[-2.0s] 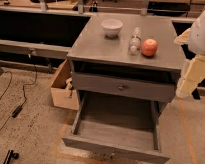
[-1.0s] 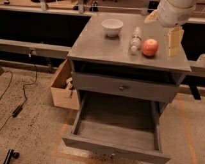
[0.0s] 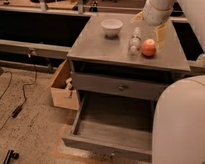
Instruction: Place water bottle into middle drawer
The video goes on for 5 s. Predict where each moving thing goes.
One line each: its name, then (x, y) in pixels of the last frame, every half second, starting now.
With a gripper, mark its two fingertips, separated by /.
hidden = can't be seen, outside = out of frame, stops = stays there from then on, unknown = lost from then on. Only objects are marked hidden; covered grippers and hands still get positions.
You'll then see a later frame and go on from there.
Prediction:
robot gripper with yellow fingers: (132, 20)/(160, 49) (134, 17)/(167, 44) (137, 14)/(175, 40) (139, 12)/(179, 36) (140, 12)/(178, 35) (141, 12)/(176, 34) (139, 14)/(173, 34) (135, 17)/(169, 35) (131, 21)/(165, 37) (128, 27)/(161, 39) (126, 33)/(157, 43)

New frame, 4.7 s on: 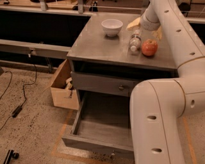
clear plastic water bottle: (135, 39) (135, 39) (141, 40) (141, 40) (141, 40) (138, 35) (130, 25) (126, 22) (126, 21) (124, 18) (124, 9)
red apple: (149, 48) (149, 48) (154, 49) stops
robot gripper with yellow fingers: (127, 29)/(160, 40) (126, 35)/(155, 44) (131, 43)/(151, 45) (134, 43)/(149, 45) (134, 43)/(149, 45) (131, 38)/(146, 40) (122, 27)/(139, 30) (118, 24)/(135, 30) (117, 23)/(134, 29) (114, 20)/(131, 29) (114, 9)/(130, 23)

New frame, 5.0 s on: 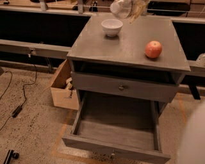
clear plastic water bottle: (124, 9) (128, 12) (122, 41) (118, 61) (119, 69) (119, 97) (116, 118) (112, 118) (112, 117) (114, 116) (117, 117)
robot gripper with yellow fingers: (114, 9)/(130, 23) (114, 14)/(132, 32) (111, 36)/(125, 61) (108, 55)/(119, 79) (109, 63)/(119, 87) (110, 89)/(116, 113) (110, 109)/(115, 130) (107, 110)/(112, 129) (108, 109)/(112, 127) (110, 109)/(114, 125) (113, 110)/(116, 126)

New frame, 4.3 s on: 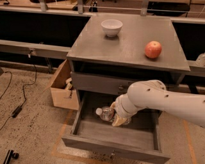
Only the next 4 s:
clear plastic water bottle: (114, 116) (116, 117) (118, 118) (121, 120) (121, 123) (121, 123) (120, 124) (120, 129) (122, 132)
robot gripper with yellow fingers: (109, 108)/(113, 125) (112, 109)/(116, 126) (115, 111)/(118, 126) (117, 113)/(121, 128) (119, 117)/(122, 131) (118, 117)/(121, 131) (118, 117)/(120, 132) (120, 111)/(121, 136) (126, 110)/(124, 128)

